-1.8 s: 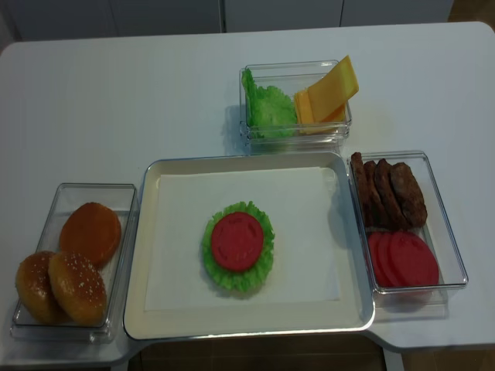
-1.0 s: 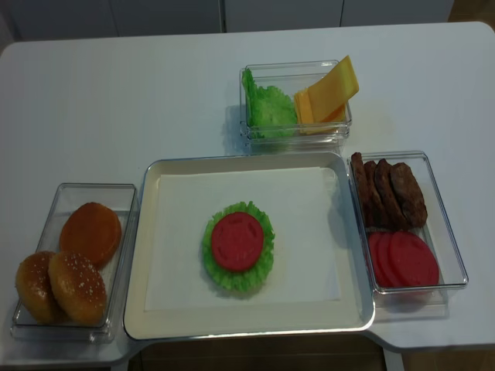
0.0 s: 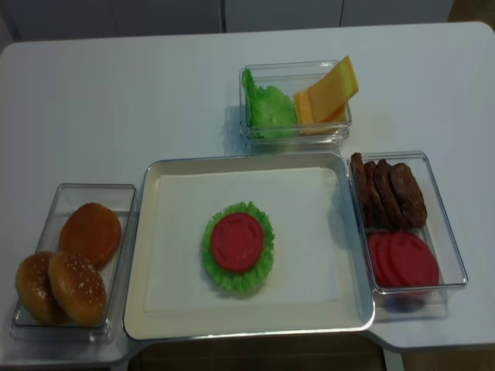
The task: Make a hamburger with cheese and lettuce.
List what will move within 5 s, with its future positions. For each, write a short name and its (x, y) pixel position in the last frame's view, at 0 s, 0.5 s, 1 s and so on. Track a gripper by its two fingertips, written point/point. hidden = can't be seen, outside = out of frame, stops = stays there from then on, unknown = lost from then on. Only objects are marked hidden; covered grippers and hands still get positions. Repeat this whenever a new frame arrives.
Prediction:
brown meat patty: (362, 190) (362, 190) (362, 190) (362, 190) (362, 190) (363, 190) (365, 190) (366, 189) (367, 169) (329, 181) (287, 195)
black robot gripper: outside outside (415, 146)/(441, 146) (389, 159)/(416, 158) (364, 171)/(391, 170) (352, 179)/(373, 177) (355, 180)/(369, 179) (357, 179)/(368, 178) (361, 155)/(374, 154) (322, 169)/(336, 167) (275, 189)/(290, 183)

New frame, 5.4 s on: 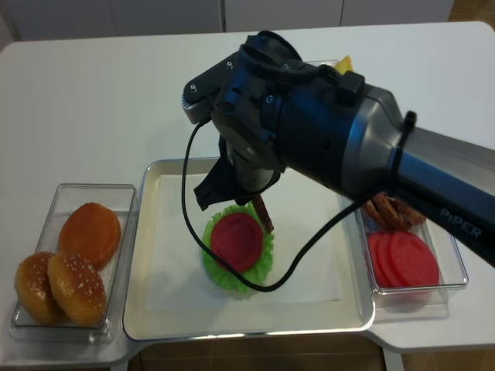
brown meat patty: (256, 204) (255, 207) (253, 210) (252, 212) (250, 215) (250, 214) (248, 219) (247, 223) (246, 227) (244, 233) (238, 246)
black robot gripper: (241, 204)/(257, 195) (239, 209)/(255, 198) (237, 214)/(254, 202) (235, 219)/(252, 205) (233, 221)/(250, 207) (234, 222)/(251, 207) (231, 227)/(248, 211) (226, 236)/(252, 214) (222, 246)/(257, 216) (218, 256)/(261, 219) (213, 263)/(258, 225)

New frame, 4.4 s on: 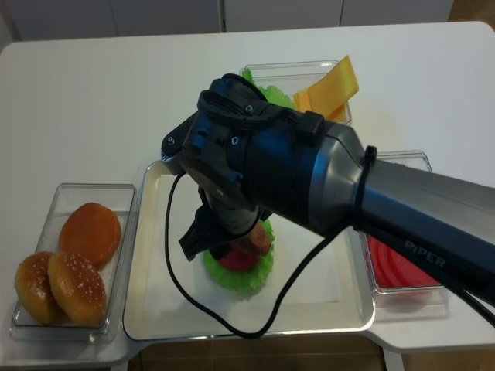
brown meat patty: (245, 231) (239, 244) (233, 254) stops
black robot gripper: (218, 255)/(261, 218) (214, 263)/(259, 225) (213, 262)/(259, 224) (225, 234)/(269, 201) (272, 216)/(312, 189) (358, 208)/(391, 189) (444, 200)/(470, 189) (487, 298)/(493, 294) outside outside outside

